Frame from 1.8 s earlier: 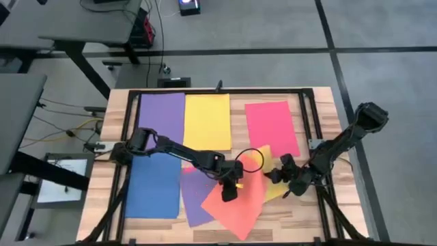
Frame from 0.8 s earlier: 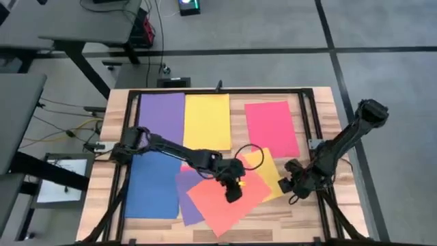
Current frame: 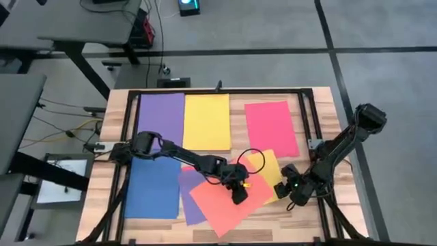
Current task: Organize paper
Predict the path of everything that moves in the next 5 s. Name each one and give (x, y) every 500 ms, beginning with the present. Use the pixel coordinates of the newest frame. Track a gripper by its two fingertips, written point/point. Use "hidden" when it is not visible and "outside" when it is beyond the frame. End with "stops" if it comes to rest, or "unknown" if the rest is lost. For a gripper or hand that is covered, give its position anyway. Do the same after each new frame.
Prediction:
yellow paper sheet: (247, 182) (243, 182) (246, 182) (248, 182) (249, 182) (257, 179) (270, 168) (276, 150) (267, 138) (252, 140) (246, 143)
orange paper sheet: (231, 195) (229, 194) (232, 193) (233, 193) (232, 192) (239, 191) (251, 191) (249, 191) stops
purple paper sheet: (216, 191) (218, 189) (218, 189) (218, 189) (217, 188) (224, 187) (234, 188) (232, 189) stops
pink paper sheet: (218, 189) (220, 189) (220, 189) (220, 189) (219, 188) (226, 186) (237, 185) (234, 186) stops
left gripper: (241, 187)/(243, 184) (241, 188)/(243, 185) (241, 188)/(243, 185) (241, 188)/(243, 185) (240, 185)/(242, 183) (237, 178)/(239, 175) (233, 169)/(235, 166) (234, 154)/(235, 152) (236, 134)/(236, 128) (234, 129)/(235, 120) (232, 132)/(234, 123)
right gripper: (275, 189)/(277, 186) (257, 190)/(258, 188) (263, 191)/(264, 189) (266, 187)/(267, 185) (267, 183)/(269, 181) (277, 183)/(279, 181) (290, 165)/(291, 163) (290, 145)/(291, 144) (277, 142)/(277, 141) (266, 144)/(267, 143) (259, 146)/(260, 144)

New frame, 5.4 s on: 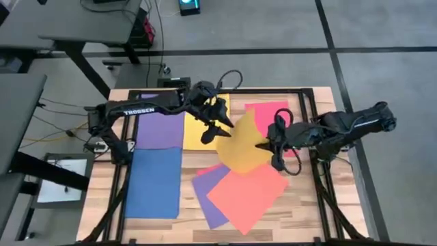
yellow paper sheet: (244, 143) (247, 148) (247, 154) (253, 148) (252, 147) (251, 146) (251, 144) (244, 137) (229, 121) (208, 117) (207, 121)
left gripper: (231, 136)/(234, 127) (235, 132)/(236, 123) (235, 143)/(239, 135) (238, 132)/(239, 124) (240, 135)/(241, 129) (243, 139)/(244, 134) (246, 142)/(247, 139) (241, 131)/(242, 129) (220, 109)/(221, 108) (201, 102)/(203, 100) (199, 105)/(201, 104)
right gripper: (255, 146)/(255, 145) (256, 150)/(257, 149) (258, 152)/(259, 151) (264, 153)/(264, 152) (262, 150)/(263, 148) (260, 146)/(261, 145) (259, 143)/(259, 141) (264, 139)/(267, 130) (279, 118)/(285, 108) (277, 123)/(283, 113) (276, 126)/(281, 116)

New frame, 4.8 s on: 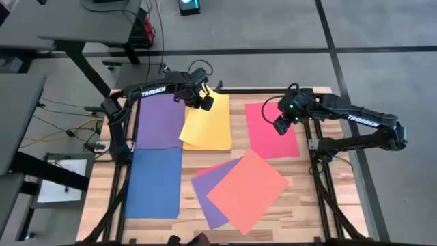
left gripper: (199, 103)/(201, 102) (199, 109)/(201, 107) (196, 108)/(198, 107) (193, 108)/(195, 106) (190, 107)/(193, 106) (192, 110)/(195, 108) (185, 113)/(197, 105) (203, 133)/(212, 126) (206, 149)/(215, 148) (208, 155)/(217, 157) (210, 154)/(219, 156)
right gripper: (276, 126)/(281, 116) (276, 126)/(281, 116) (277, 124)/(282, 115) (277, 125)/(282, 115) (277, 126)/(283, 116) (277, 126)/(283, 116) (277, 126)/(283, 116) (275, 127)/(281, 119) (269, 130)/(274, 122) (265, 131)/(269, 124) (267, 134)/(270, 126)

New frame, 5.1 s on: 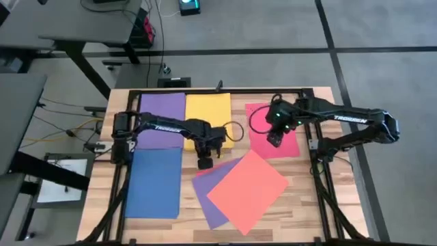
orange paper sheet: (247, 191) (247, 191) (247, 191) (245, 193) (244, 195) (254, 199) (265, 203) (275, 208) (281, 206) (284, 202) (285, 201)
purple paper sheet: (231, 191) (231, 191) (231, 191) (231, 191) (231, 191) (231, 191) (231, 191) (231, 191) (231, 191) (218, 196) (214, 196)
pink paper sheet: (234, 187) (234, 187) (234, 187) (234, 187) (234, 187) (234, 187) (234, 187) (234, 187) (233, 188) (221, 193) (217, 193)
left gripper: (210, 156)/(219, 158) (220, 168)/(223, 166) (223, 182)/(225, 180) (230, 184)/(232, 182) (237, 187)/(239, 184) (230, 183)/(232, 181) (223, 179)/(225, 177) (218, 179)/(220, 177) (223, 188)/(225, 186) (212, 192)/(214, 190) (210, 193)/(212, 191)
right gripper: (268, 135)/(271, 128) (279, 159)/(280, 152) (276, 166)/(279, 159) (273, 175)/(276, 170) (270, 184)/(273, 182) (279, 184)/(281, 182) (287, 183)/(289, 182) (283, 179)/(285, 178) (277, 180)/(279, 178) (277, 176)/(279, 175) (273, 176)/(283, 175)

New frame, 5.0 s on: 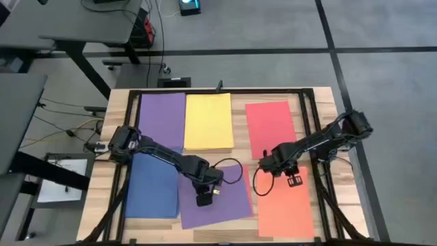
purple paper sheet: (214, 196) (219, 193) (219, 191) (218, 191) (216, 193) (219, 193) (219, 193) (221, 191) (227, 184) (233, 180) (233, 178)
left gripper: (210, 193)/(212, 191) (214, 191)/(216, 189) (213, 190)/(215, 188) (217, 192)/(219, 190) (216, 193)/(218, 191) (216, 193)/(218, 191) (216, 193)/(218, 191) (216, 192)/(218, 190) (215, 178)/(218, 175) (216, 160)/(219, 156) (219, 157)/(221, 151)
right gripper: (273, 176)/(283, 175) (270, 170)/(279, 169) (258, 169)/(264, 165) (247, 173)/(249, 167) (241, 178)/(242, 170) (241, 178)/(242, 170) (237, 180)/(238, 174) (238, 180)/(239, 178) (245, 173)/(247, 171) (249, 166)/(251, 164) (246, 164)/(248, 162)

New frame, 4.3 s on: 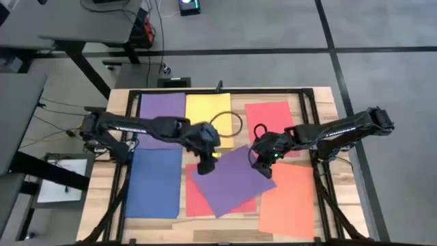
purple paper sheet: (234, 180) (233, 179) (233, 177) (230, 174) (230, 170) (229, 165) (223, 157) (213, 147) (192, 137) (173, 131) (166, 125)
left gripper: (214, 161)/(218, 158) (218, 158)/(220, 153) (221, 155)/(222, 149) (224, 153)/(224, 145) (227, 154)/(226, 148) (228, 152)/(227, 148) (221, 143)/(223, 140) (211, 131)/(213, 129) (189, 117)/(191, 115) (169, 107)/(171, 105) (163, 102)/(165, 100)
right gripper: (251, 167)/(252, 165) (248, 165)/(249, 163) (245, 162)/(246, 161) (241, 159)/(242, 157) (240, 152)/(241, 151) (241, 144)/(242, 141) (248, 124)/(250, 117) (253, 110)/(256, 101) (255, 107)/(259, 99) (253, 110)/(257, 103) (247, 118)/(252, 110)

